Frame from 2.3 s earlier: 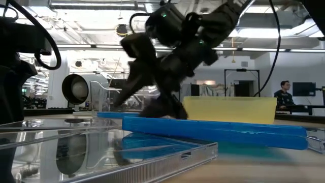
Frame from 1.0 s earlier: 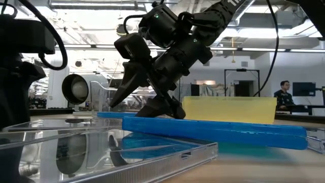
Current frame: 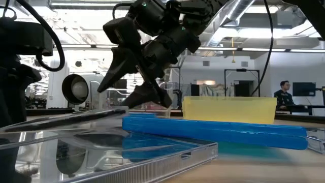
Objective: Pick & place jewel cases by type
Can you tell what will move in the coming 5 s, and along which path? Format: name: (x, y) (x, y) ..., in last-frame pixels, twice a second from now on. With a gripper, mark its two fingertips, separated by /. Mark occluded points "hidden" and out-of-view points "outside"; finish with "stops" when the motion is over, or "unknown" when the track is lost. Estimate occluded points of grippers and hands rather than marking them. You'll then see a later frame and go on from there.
clear CD jewel case with black tray: (63, 120) (61, 121) (57, 110) (55, 104) (57, 110) (47, 93) (57, 99) (53, 97) (48, 91) (45, 87) (47, 88)
robot's left gripper: (24, 134)/(12, 139) (22, 138)/(12, 142) (18, 139)/(8, 144) (19, 139)/(9, 143) (22, 137)/(13, 142) (25, 135)/(17, 140) (28, 134)/(20, 138) (30, 131)/(23, 136) (31, 131)/(24, 135) stops
robot's right gripper: (101, 91)/(116, 109) (100, 89)/(115, 108) (99, 76)/(112, 97) (98, 71)/(111, 92) (96, 78)/(109, 99) (86, 35)/(96, 62) (89, 55)/(100, 78) (91, 61)/(100, 78) (87, 55)/(92, 66) (83, 43)/(90, 62) (78, 34)/(87, 60)

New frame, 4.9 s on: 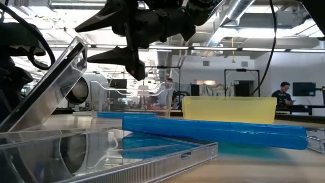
clear CD jewel case with black tray: (46, 88) (54, 88) (62, 88) (74, 93) (84, 97) (83, 98) (82, 98) (82, 99) (85, 100) (88, 100) (92, 102)
robot's left gripper: (32, 131)/(25, 135) (44, 123)/(39, 127) (46, 123)/(42, 128) (39, 126)/(32, 131) (39, 125)/(32, 130) (41, 124)/(34, 129) (42, 123)/(35, 129) (49, 119)/(42, 125) (54, 116)/(47, 121) stops
robot's right gripper: (78, 33)/(87, 60) (74, 25)/(81, 51) (82, 47)/(91, 70) (94, 66)/(104, 84) (98, 72)/(103, 81) (98, 72)/(103, 81) (101, 74)/(107, 84) (104, 76)/(110, 86) (105, 77)/(111, 86) (107, 79)/(111, 86) (107, 79)/(111, 85)

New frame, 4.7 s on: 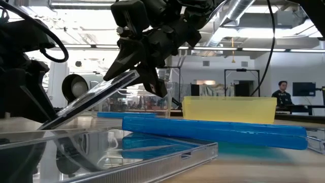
clear CD jewel case with black tray: (89, 101) (94, 103) (99, 105) (97, 105) (95, 105) (100, 89) (105, 73) (110, 57) (133, 51) (159, 53) (189, 54)
robot's left gripper: (53, 116)/(47, 121) (53, 116)/(47, 121) (54, 116)/(47, 121) (60, 94)/(55, 99) (59, 91)/(54, 97) (36, 85)/(33, 91) (34, 84)/(31, 89) (34, 84)/(31, 89) (35, 83)/(33, 88) (36, 89)/(34, 93) (40, 88)/(38, 93)
robot's right gripper: (107, 79)/(111, 85) (108, 80)/(111, 86) (117, 90)/(120, 95) (120, 93)/(123, 97) (118, 92)/(121, 96) (115, 86)/(117, 90) (116, 59)/(117, 60) (127, 44)/(127, 44) (146, 36)/(146, 37) (166, 41)/(167, 41) (194, 41)/(194, 41)

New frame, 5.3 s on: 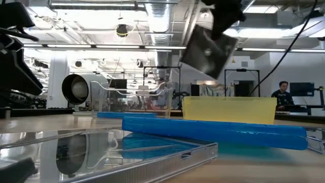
clear CD jewel case with black tray: (208, 52) (223, 63) (230, 86) (226, 90) (224, 91) (229, 97) (229, 98) (226, 98) stops
robot's left gripper: (42, 88)/(40, 92) (48, 89)/(47, 93) (50, 89)/(50, 94) (53, 90)/(53, 94) (53, 90)/(53, 95) (55, 90)/(55, 95) (60, 92)/(60, 96) stops
robot's right gripper: (214, 39)/(214, 39) (225, 49)/(225, 49) (228, 72)/(228, 72) (224, 73)/(224, 73) (222, 74)/(222, 74) (227, 82)/(227, 82) (227, 82)/(227, 82) (225, 82)/(224, 82) stops

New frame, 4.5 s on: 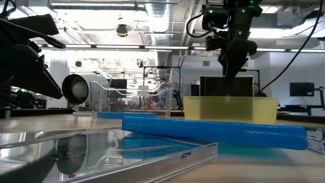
clear CD jewel case with black tray: (227, 98) (226, 99) (224, 102) (222, 107) stops
translucent blue disc case: (214, 131) (214, 131) (214, 131) (214, 131) (214, 131) (214, 131) (214, 131) (214, 131) (214, 131) (221, 132) (228, 133)
robot's left gripper: (59, 92)/(60, 96) (60, 92)/(60, 96) (60, 92)/(61, 96) (60, 92)/(61, 96) (60, 92)/(61, 96) (73, 90)/(72, 94) (117, 88)/(115, 85) (136, 83)/(138, 71) (147, 96)/(153, 77) (152, 119)/(163, 93) (158, 133)/(173, 106)
robot's right gripper: (227, 82)/(224, 83) (224, 83)/(223, 82) (219, 81)/(218, 81) (218, 90)/(217, 89) (215, 78)/(215, 77) (209, 29)/(209, 34) (220, 36)/(217, 38) (239, 73)/(234, 66) (244, 87)/(240, 78) (245, 97)/(240, 88) (238, 109)/(233, 100)

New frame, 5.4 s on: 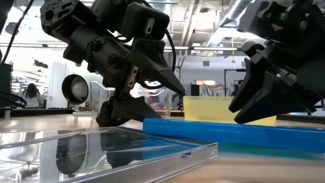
translucent blue disc case: (235, 134) (235, 134) (236, 135) (235, 135) (230, 134) (230, 133) (232, 132) (234, 130) (237, 127) (238, 121) (242, 112)
robot's left gripper: (168, 125)/(183, 96) (163, 131)/(179, 104) (163, 132)/(179, 105) (163, 132)/(179, 105) (164, 132)/(180, 106) (167, 129)/(182, 102) (174, 123)/(188, 96) (176, 120)/(189, 95) (181, 112)/(185, 104) (186, 106)/(188, 100) (188, 101)/(190, 97)
robot's right gripper: (236, 120)/(231, 112) (239, 99)/(235, 92) (275, 119)/(267, 113) (287, 124)/(278, 118) (276, 126)/(268, 119) (264, 124)/(257, 118) (257, 121)/(250, 116) (249, 135)/(243, 129) (244, 125)/(239, 119) (241, 105)/(237, 99) (249, 54)/(245, 52)

